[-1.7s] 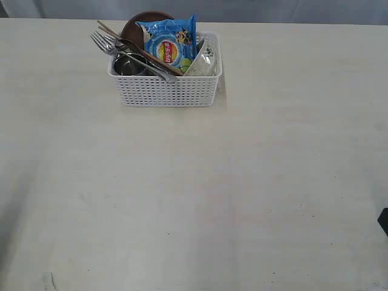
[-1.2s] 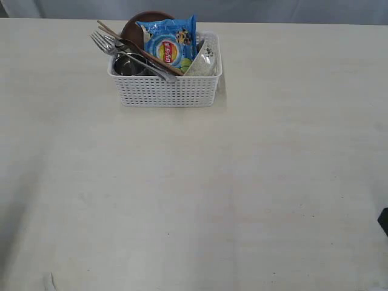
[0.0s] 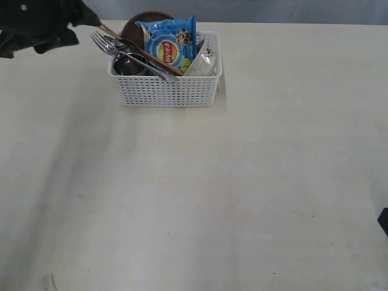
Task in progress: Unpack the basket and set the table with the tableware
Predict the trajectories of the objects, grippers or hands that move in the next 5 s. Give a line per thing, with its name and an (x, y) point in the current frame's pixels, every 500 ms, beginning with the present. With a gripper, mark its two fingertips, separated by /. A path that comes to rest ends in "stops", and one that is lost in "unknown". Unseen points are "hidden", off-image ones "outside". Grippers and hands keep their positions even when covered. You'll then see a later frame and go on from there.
silver fork: (131, 57) (132, 57) (133, 58) (139, 59) (144, 59) (136, 54) (127, 49) (96, 115) (106, 157) (116, 170) (118, 173)
white plastic basket: (166, 72) (166, 72) (166, 72) (166, 76) (167, 81) stops
silver table knife: (139, 58) (139, 58) (139, 58) (143, 59) (147, 61) stops
robot's left gripper: (80, 40)/(102, 22) (128, 58)/(155, 46) (134, 68)/(158, 54) (141, 64)/(156, 54) (149, 55)/(149, 55) (148, 41)/(149, 40) (143, 7)/(144, 7) (104, 112)/(104, 112) (120, 167)/(121, 167) (109, 160)/(130, 160) (113, 87)/(124, 86)

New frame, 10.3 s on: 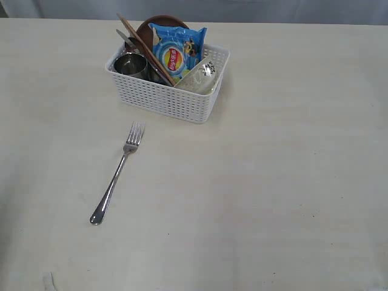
silver fork: (118, 173) (118, 173) (118, 173) (118, 173) (118, 173) (118, 173) (118, 173) (118, 173) (114, 194) (113, 199) (113, 199)
white plastic basket: (167, 81) (167, 81) (167, 81) (167, 81) (167, 81) (167, 81) (167, 81) (167, 81) (195, 85) (237, 84) (244, 86)
silver table knife: (147, 61) (147, 61) (147, 61) (147, 61) (147, 61) (147, 61) (147, 61) (147, 61) (168, 69) (209, 69) (216, 69)
robot's right gripper: outside outside (133, 15)/(150, 12) (110, 37)/(125, 32) (116, 40)/(129, 33) (148, 36)/(161, 27) (236, 37)/(252, 37) (217, 64)/(231, 65) (234, 65)/(237, 65) (289, 63)/(292, 63) (279, 60)/(300, 61)

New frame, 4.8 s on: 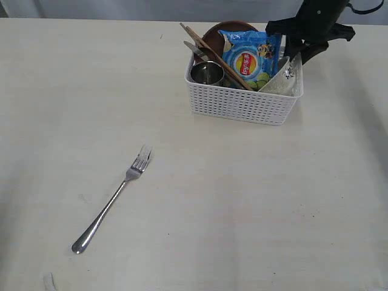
silver table knife: (216, 69) (216, 69) (216, 69) (216, 69) (215, 69) (215, 61) (218, 41) (220, 15) (191, 7) (125, 21) (64, 92)
robot's right gripper: (281, 65)/(295, 65) (291, 29)/(313, 28) (172, 37)/(187, 26) (180, 50)/(192, 37) (188, 49)/(188, 49) (188, 41)/(188, 41) (188, 7)/(189, 7) outside outside outside (52, 16)/(53, 16)

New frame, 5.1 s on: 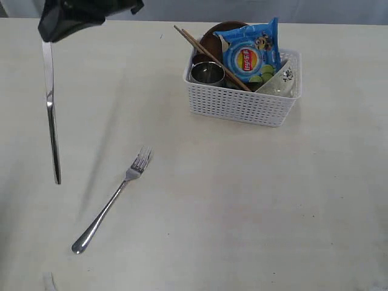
silver fork: (113, 199) (113, 199) (117, 199) (135, 201) (145, 202) stops
silver table knife: (52, 109) (55, 156) (84, 180) (101, 173) (104, 186) (107, 183) (109, 184) (110, 184) (107, 182) (118, 171) (123, 182)
robot's right gripper: (44, 33)/(45, 33) (50, 94)/(51, 94) (86, 121)/(87, 121) (111, 110)/(111, 110) (93, 129)/(94, 129) (97, 132)/(97, 132) (95, 135)/(117, 133) (99, 181)/(118, 168) (102, 199)/(119, 188) (118, 180)/(125, 178) (117, 189)/(124, 189)

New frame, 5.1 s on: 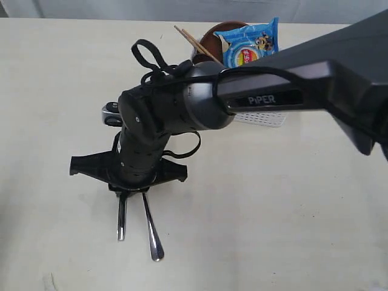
silver fork: (145, 202) (145, 202) (145, 202) (145, 202) (145, 191) (141, 171) (130, 181) (130, 184) (141, 182) stops
robot's right gripper: (120, 192)/(127, 192) (111, 198)/(111, 198) (132, 171)/(156, 170) (137, 191)/(161, 186) (149, 178)/(153, 178) (137, 155)/(141, 155) (129, 165)/(133, 166) (130, 169)/(134, 169) (141, 168)/(145, 169) (131, 167)/(154, 170) (137, 171)/(164, 171)

